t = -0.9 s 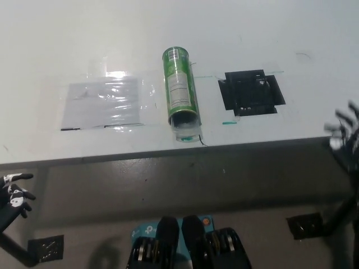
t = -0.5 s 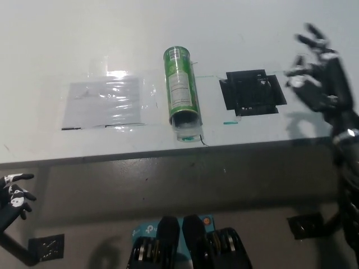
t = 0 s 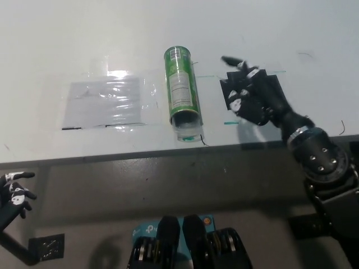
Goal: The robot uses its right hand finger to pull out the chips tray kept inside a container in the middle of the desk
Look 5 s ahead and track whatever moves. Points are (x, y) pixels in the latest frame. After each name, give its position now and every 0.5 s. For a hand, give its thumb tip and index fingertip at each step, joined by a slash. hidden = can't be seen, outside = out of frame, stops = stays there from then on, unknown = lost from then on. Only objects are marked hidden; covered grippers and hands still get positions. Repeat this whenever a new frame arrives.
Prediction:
clear plastic chips tray: (182, 103) (182, 103) (182, 103) (183, 103) (183, 107) (183, 109) (186, 118) (189, 129) (189, 135) stops
left robot hand: (15, 184)/(35, 174) (12, 179)/(32, 169) (11, 179)/(31, 169) (11, 176)/(31, 165) (10, 173)/(30, 162) (9, 171)/(29, 161) (7, 169)/(27, 159) (7, 167)/(27, 157) (7, 167)/(28, 157) (7, 167)/(27, 158) (5, 169)/(25, 160)
right robot hand: (232, 91)/(222, 58) (212, 105)/(197, 89) (201, 120)/(185, 110) (197, 134)/(182, 119) (190, 148)/(173, 131) (188, 152)/(169, 133) (194, 164)/(176, 146) (200, 177)/(183, 160) (201, 180)/(185, 161) (207, 163)/(194, 134) (250, 156)/(234, 123)

